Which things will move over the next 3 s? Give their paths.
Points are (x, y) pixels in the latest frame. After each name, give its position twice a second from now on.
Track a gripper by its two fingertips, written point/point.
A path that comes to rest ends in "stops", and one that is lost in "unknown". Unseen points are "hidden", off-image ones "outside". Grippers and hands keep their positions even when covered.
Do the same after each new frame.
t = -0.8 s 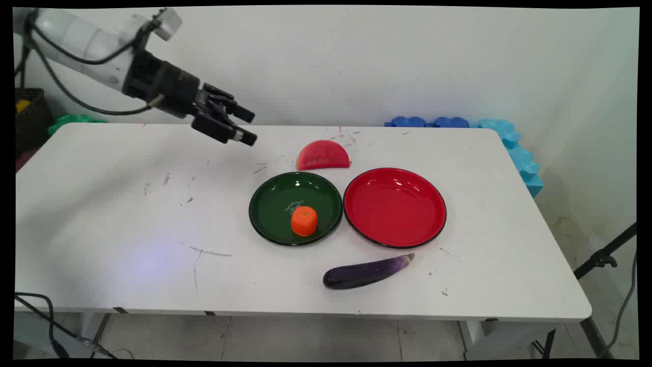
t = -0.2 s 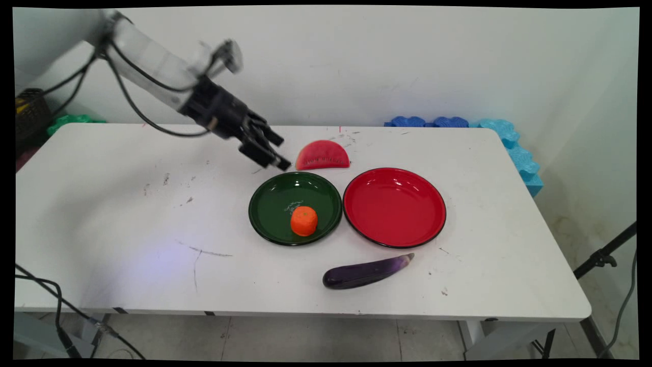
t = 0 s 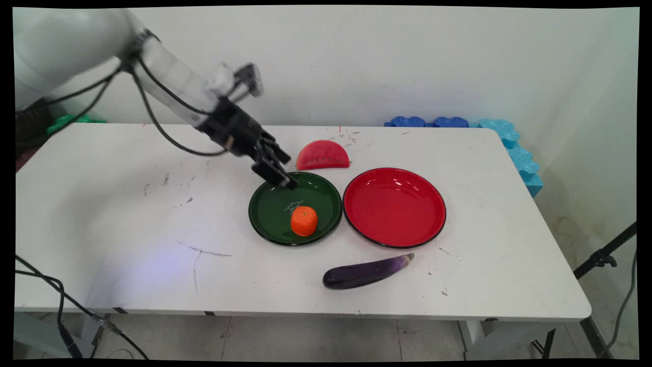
orange fruit: (304, 221) (304, 221) (304, 221) (305, 220) (308, 218) (299, 221) (290, 224)
black robot gripper: (294, 186)/(288, 160) (309, 219)/(300, 191) (308, 228)/(300, 201) (309, 232)/(302, 208) (310, 227)/(305, 207) (299, 231)/(295, 208) (289, 234)/(286, 209)

